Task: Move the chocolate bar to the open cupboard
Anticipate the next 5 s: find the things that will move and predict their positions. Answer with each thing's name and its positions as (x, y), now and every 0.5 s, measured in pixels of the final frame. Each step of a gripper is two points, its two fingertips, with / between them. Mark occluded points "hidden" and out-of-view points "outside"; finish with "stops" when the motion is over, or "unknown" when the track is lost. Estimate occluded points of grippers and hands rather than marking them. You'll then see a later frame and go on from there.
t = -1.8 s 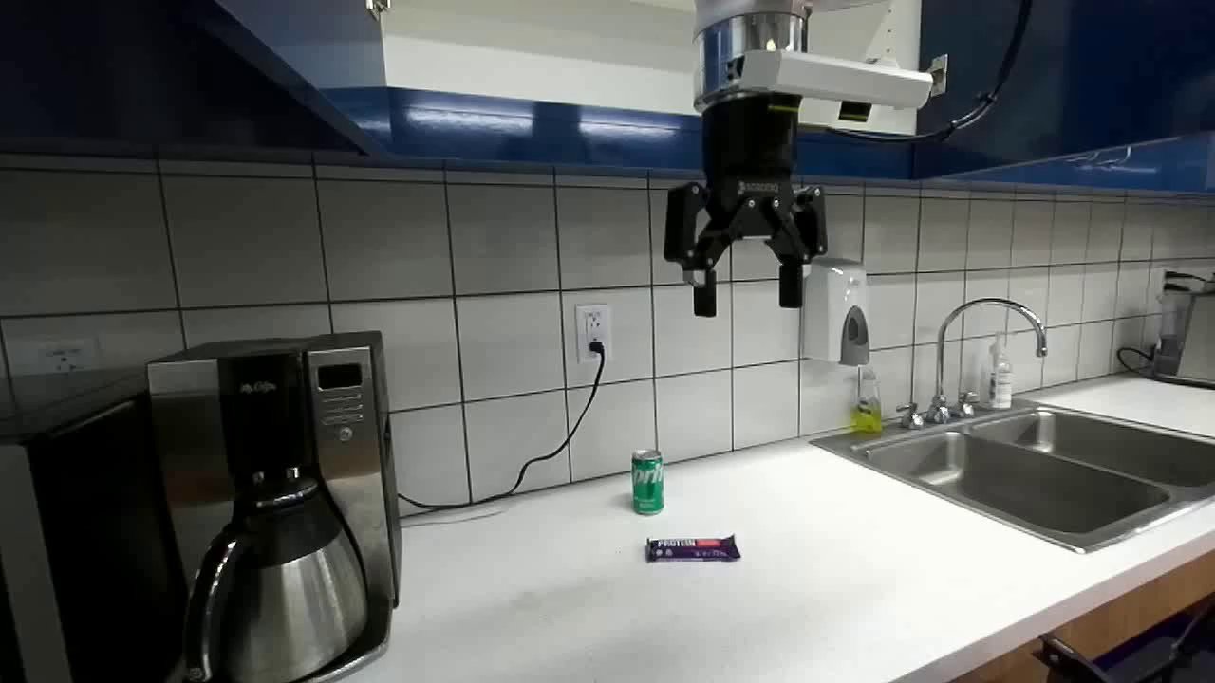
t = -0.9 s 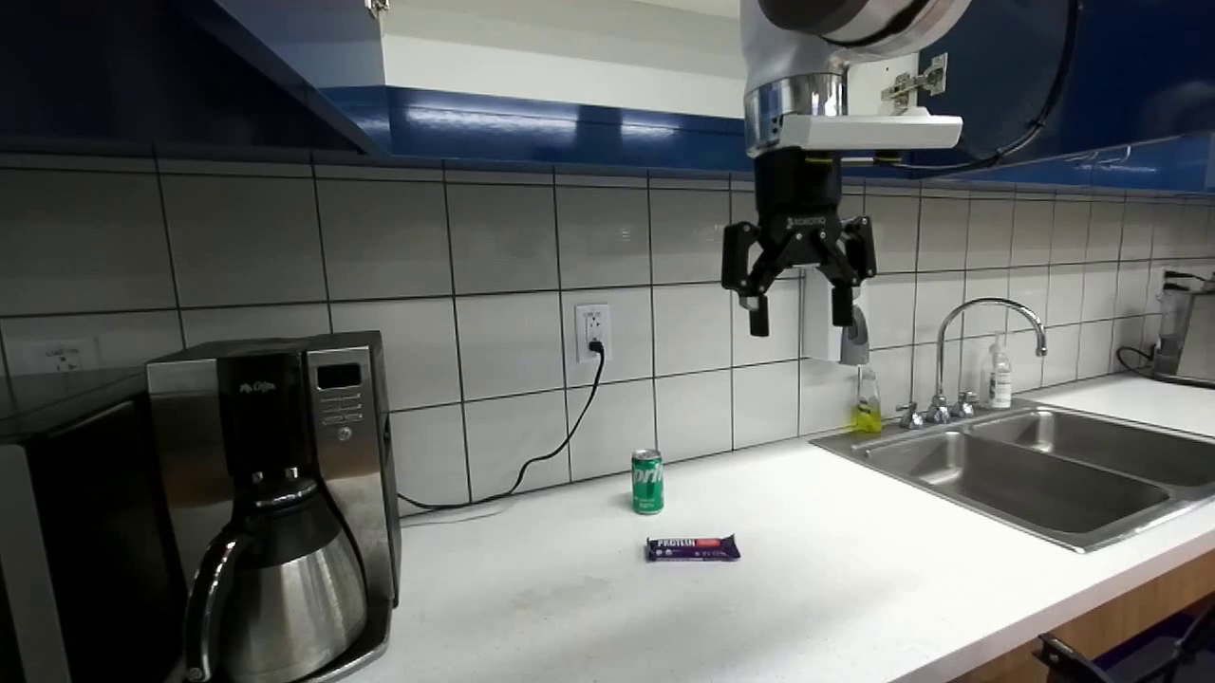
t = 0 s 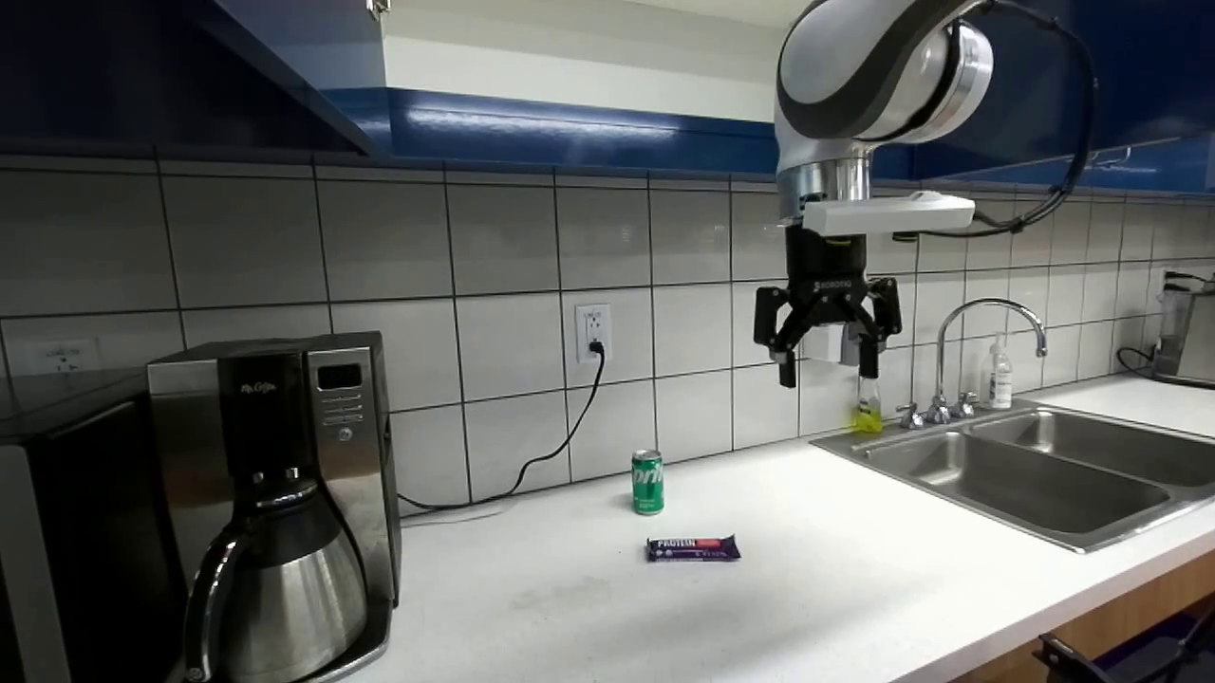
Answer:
gripper: (864, 376)/(792, 386) (829, 445)/(763, 456) (797, 476)/(738, 491) (770, 482)/(723, 501) (746, 499)/(706, 519) (724, 513)/(693, 535) (714, 520)/(694, 547) (700, 524)/(686, 554) (693, 530)/(681, 560) (687, 537)/(678, 567) (684, 535)/(677, 563)

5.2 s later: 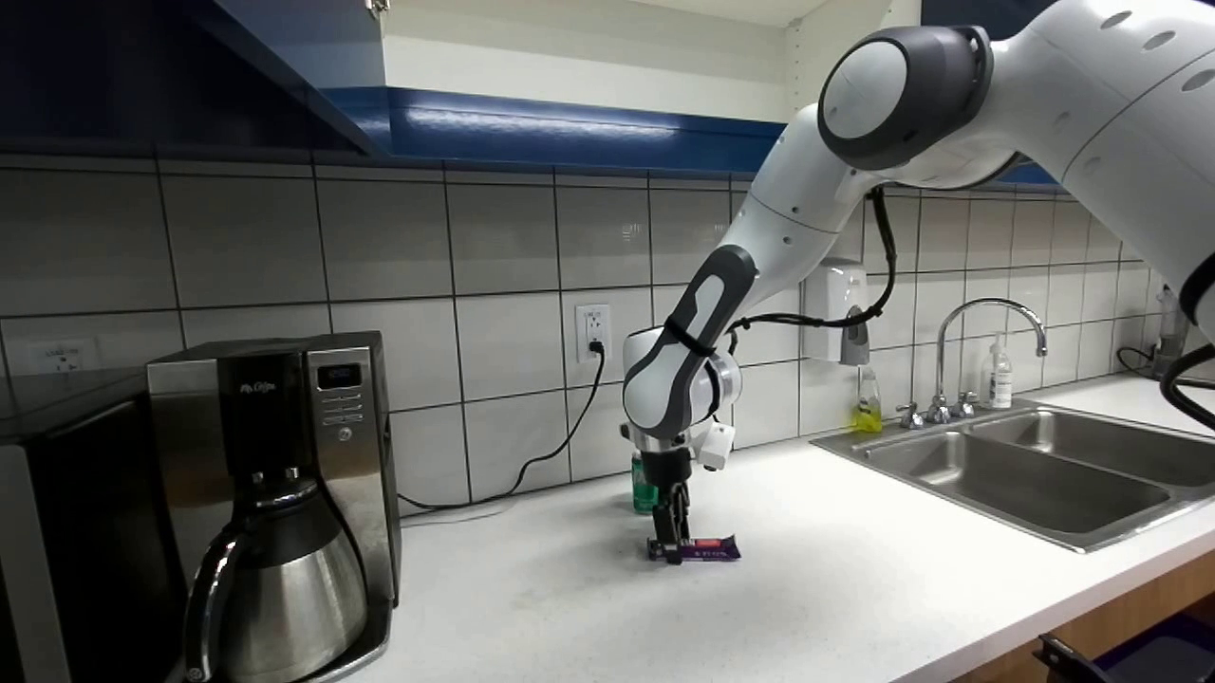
purple chocolate protein bar: (693, 548) (695, 547) (695, 546) (686, 539) (680, 522) (703, 515) (736, 514) (780, 517) (817, 510) (833, 464) (838, 384)
gripper: (682, 539)/(677, 562) (678, 541)/(676, 554) (680, 541)/(676, 554) (676, 531)/(666, 543) (671, 512)/(657, 523) (695, 505)/(679, 515) (728, 504)/(711, 515) (769, 502)/(751, 514) (809, 505)/(790, 517) (818, 454)/(799, 466) (825, 375)/(805, 385)

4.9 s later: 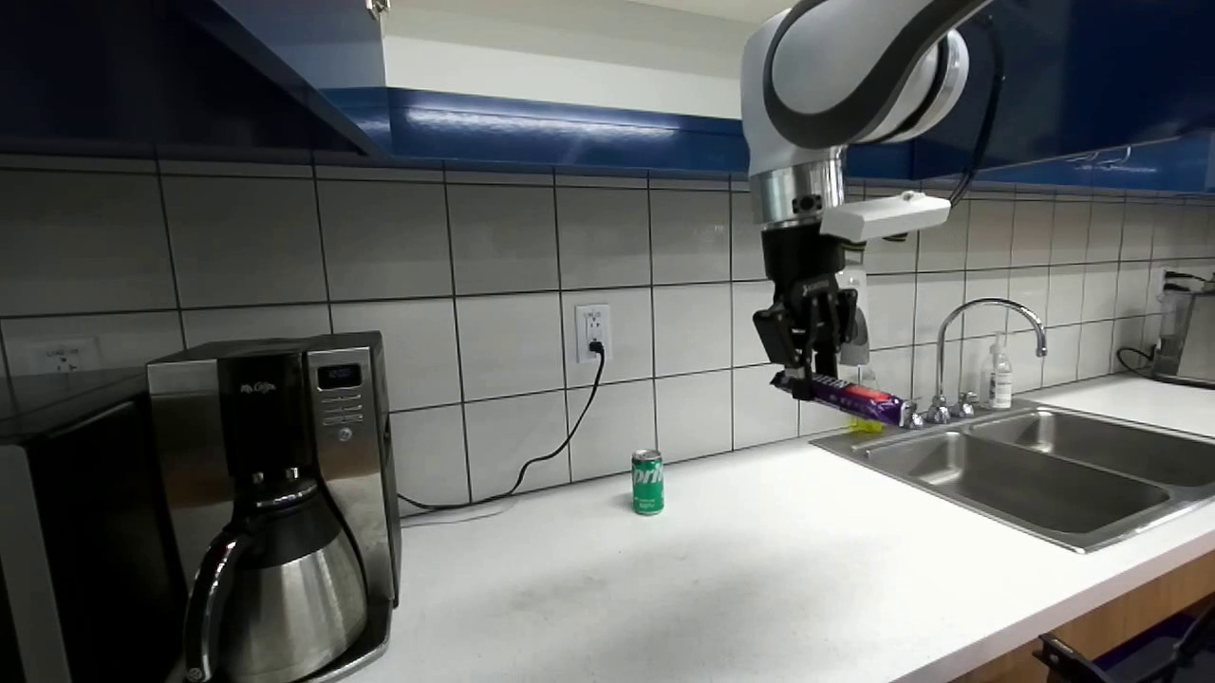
purple chocolate protein bar: (839, 397) (829, 306) (819, 214) (802, 136) (769, 84) (725, 58) (696, 51) (678, 52) (658, 62) (643, 71) (632, 78)
gripper: (824, 387)/(804, 397) (820, 297)/(798, 305) (800, 213)/(776, 218) (793, 125)/(765, 127) (767, 73)/(737, 73) (721, 62)/(691, 60) (696, 53)/(666, 51) (681, 52)/(652, 51) (663, 61)/(634, 59) (650, 70)/(622, 67) (640, 82)/(613, 79)

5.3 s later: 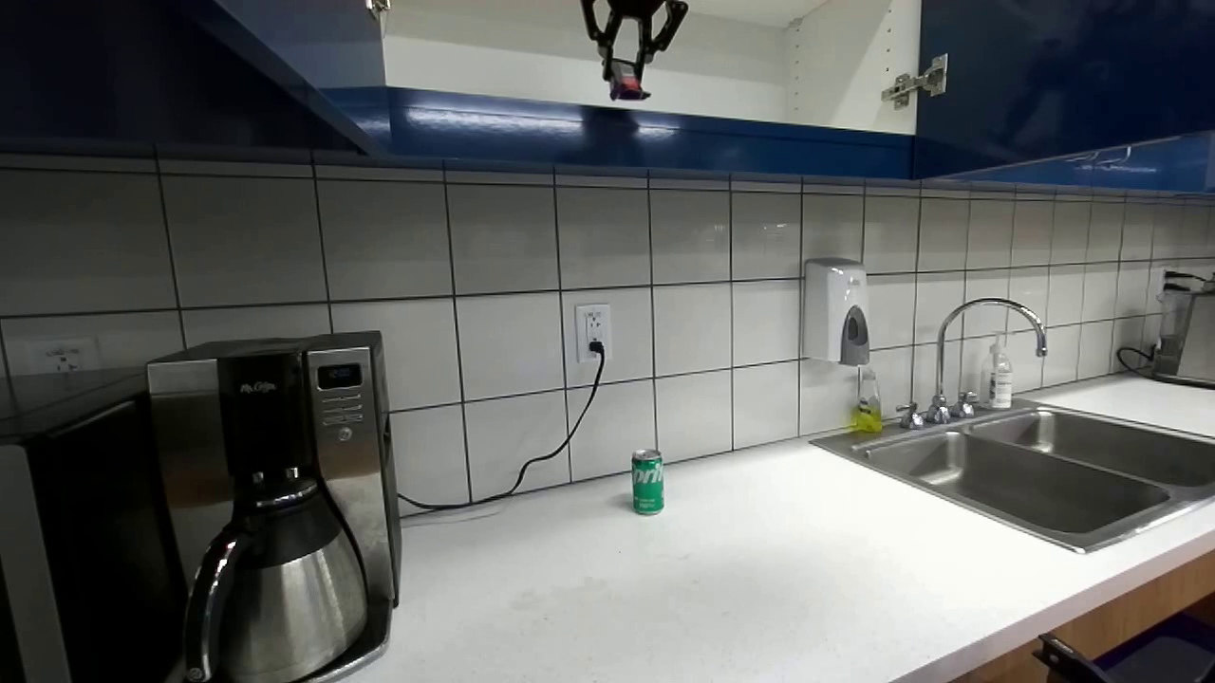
purple chocolate protein bar: (626, 82) (617, 87) (612, 94) stops
gripper: (635, 83)/(608, 80) (626, 87)/(599, 83) (621, 100)/(595, 97) (623, 111)/(587, 107) (635, 100)/(577, 92) (636, 94)/(578, 87) (640, 83)/(581, 75) (652, 77)/(591, 70) (675, 61)/(610, 53) (716, 49)/(646, 41) (773, 66)/(695, 59)

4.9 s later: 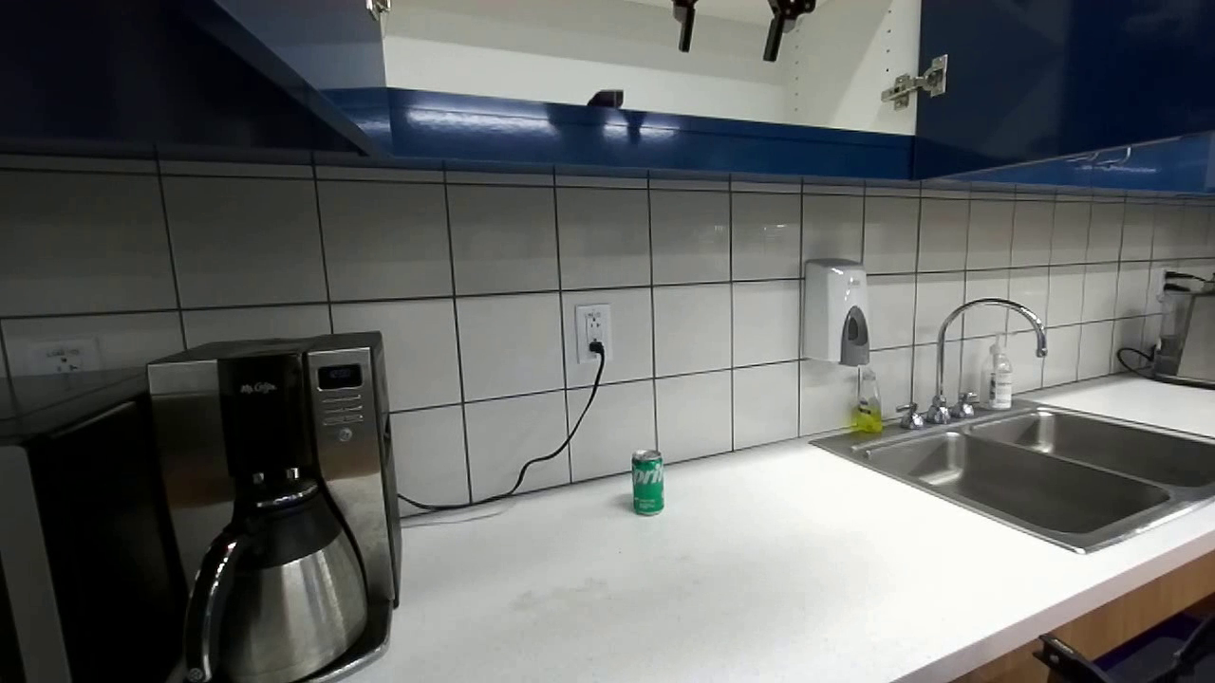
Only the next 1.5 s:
gripper: (765, 60)/(688, 53) (802, 128)/(730, 128) (821, 227)/(757, 237) (836, 266)/(772, 280)

